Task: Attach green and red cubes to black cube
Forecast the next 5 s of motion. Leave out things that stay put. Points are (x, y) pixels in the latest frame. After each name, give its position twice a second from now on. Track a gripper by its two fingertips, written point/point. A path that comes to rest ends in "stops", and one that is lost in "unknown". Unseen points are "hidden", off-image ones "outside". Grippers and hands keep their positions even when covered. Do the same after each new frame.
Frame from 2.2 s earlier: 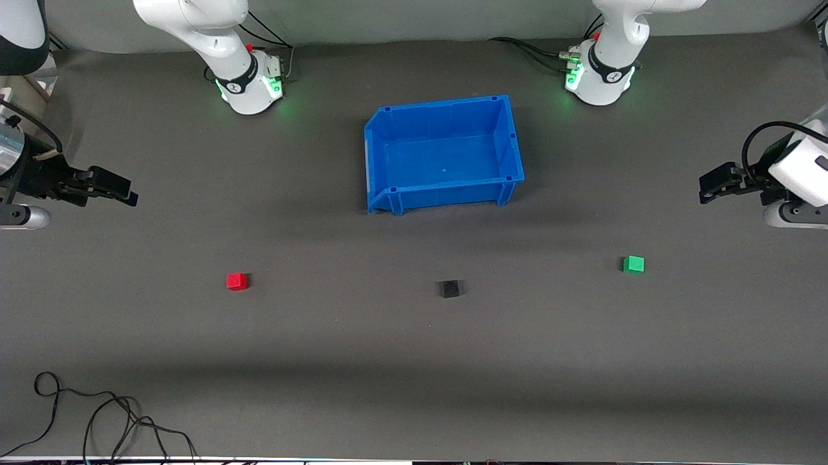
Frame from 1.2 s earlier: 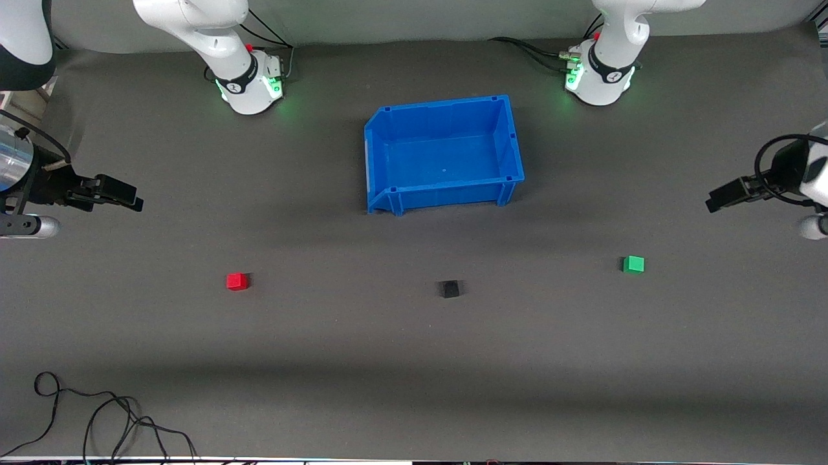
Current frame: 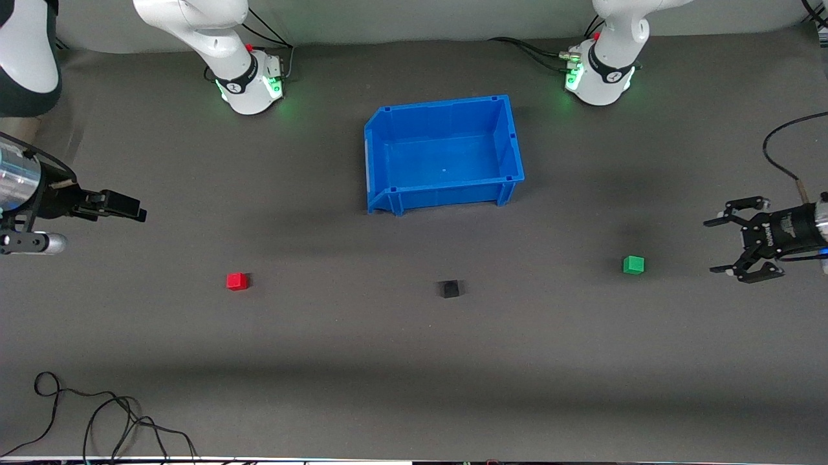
red cube: (237, 282) (237, 282) (237, 282) (237, 282) (237, 282) (237, 282) (237, 282) (236, 282) (234, 284) (247, 289) (287, 290)
green cube: (634, 265) (634, 265) (634, 265) (634, 265) (634, 265) (634, 270) (598, 281) (531, 290) (479, 292) (462, 287) (452, 285)
robot's left gripper: (712, 269)/(706, 227) (676, 278)/(668, 241) (656, 282)/(652, 248) (641, 281)/(641, 250) (635, 276)/(635, 257) (639, 277)/(639, 264) (600, 291)/(599, 276) (527, 298)/(525, 283) (476, 301)/(474, 287) (463, 296)/(462, 282) (446, 289)/(445, 274)
robot's right gripper: (99, 216)/(143, 217) (108, 223)/(151, 224) (142, 255)/(180, 257) (174, 277)/(209, 280) (209, 287)/(241, 290) (218, 292)/(249, 294) (224, 287)/(251, 290) (232, 289)/(245, 290) (228, 292)/(241, 293) (231, 290)/(241, 299) (282, 295)/(286, 309)

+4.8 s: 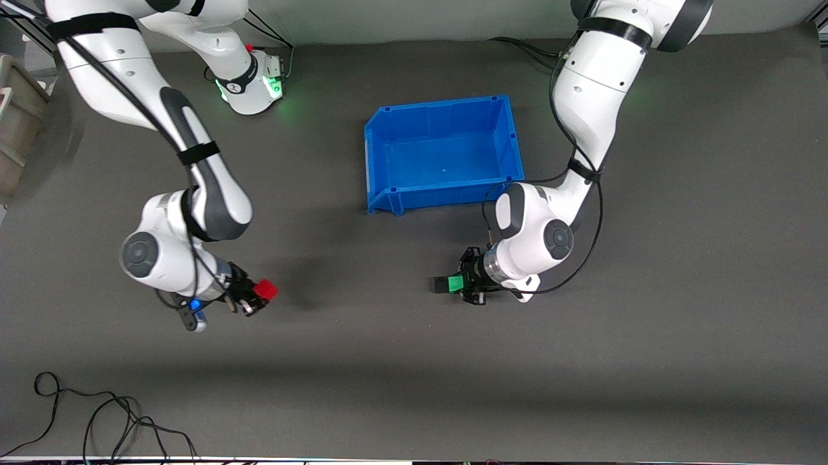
red cube: (265, 291) (319, 290) (361, 290) (381, 292) (401, 294) (411, 291) stops
robot's left gripper: (455, 292)/(454, 277) (439, 291)/(438, 276) (441, 296)/(438, 272) (472, 311)/(469, 276) (550, 306)/(554, 268) (641, 270)/(655, 233) (690, 232)/(716, 201) (705, 206)/(748, 194) (703, 192)/(756, 192) (696, 191)/(750, 193) (694, 194)/(749, 197)
robot's right gripper: (260, 291)/(266, 303) (310, 295)/(312, 310) (365, 281)/(365, 296) (395, 279)/(393, 294) (399, 289)/(397, 303) (405, 285)/(403, 300) (408, 282)/(406, 297) (394, 288)/(389, 324) (291, 261)/(299, 305) (170, 226)/(198, 260) (74, 210)/(121, 220)

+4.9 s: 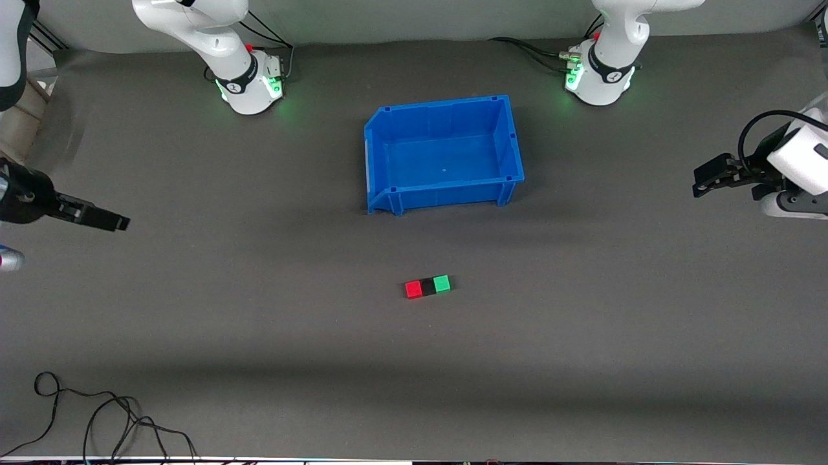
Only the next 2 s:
robot's right gripper: (83, 209)/(126, 224) (78, 225)/(125, 227) (85, 218)/(131, 218) (87, 208)/(132, 208) (89, 204)/(135, 204)

